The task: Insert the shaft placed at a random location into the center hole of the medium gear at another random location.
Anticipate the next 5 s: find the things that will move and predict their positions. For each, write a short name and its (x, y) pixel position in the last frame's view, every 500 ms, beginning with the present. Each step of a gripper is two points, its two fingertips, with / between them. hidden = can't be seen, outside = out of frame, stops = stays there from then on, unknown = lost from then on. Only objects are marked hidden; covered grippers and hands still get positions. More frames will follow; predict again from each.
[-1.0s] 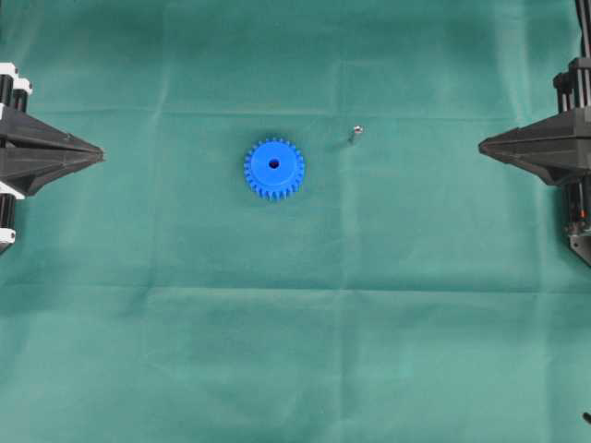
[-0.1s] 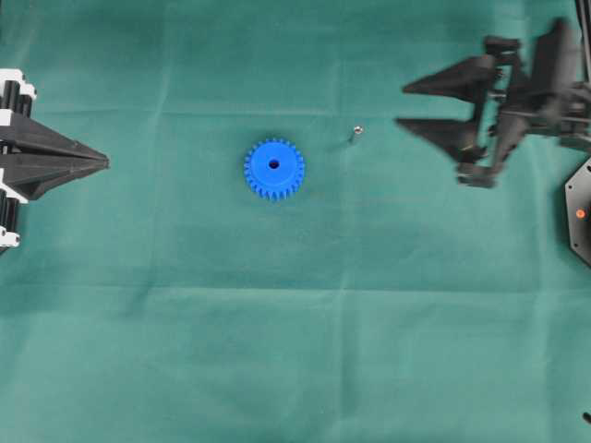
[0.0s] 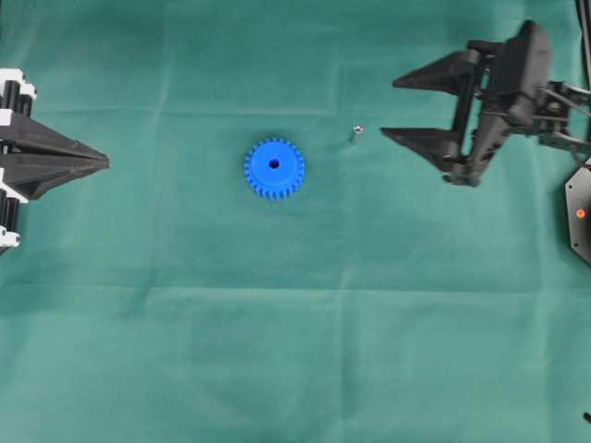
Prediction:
small metal shaft: (356, 135) (356, 135) (356, 135) (356, 130) (356, 125) (327, 133) (298, 142) (270, 151) (269, 157) (268, 156) (266, 148)
robot's right gripper: (374, 135)/(388, 77) (349, 142)/(363, 95) (348, 144)/(362, 99) (354, 126)/(356, 118) (353, 121)/(355, 113) (355, 112)/(358, 103) (320, 128)/(322, 119) (261, 148)/(262, 138) (262, 157)/(264, 148) (257, 152)/(258, 143) (257, 145)/(259, 136)

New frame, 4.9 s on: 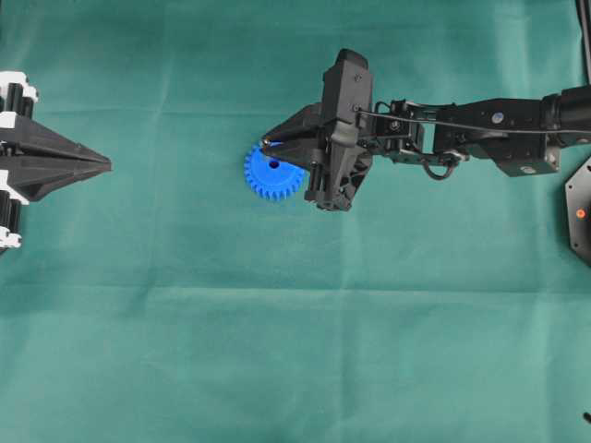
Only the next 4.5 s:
small metal shaft: (266, 148) (267, 151) (271, 146) (272, 151) (273, 154) (273, 155) (274, 157) stops
robot's right gripper: (256, 146)/(258, 137) (259, 150)/(261, 141) (262, 141)/(263, 132) (262, 149)/(263, 140) (264, 151)/(266, 142) (267, 154)/(268, 145) (264, 152)/(266, 143) (269, 158)/(270, 150) (266, 160)/(268, 151) (257, 177)/(267, 127)

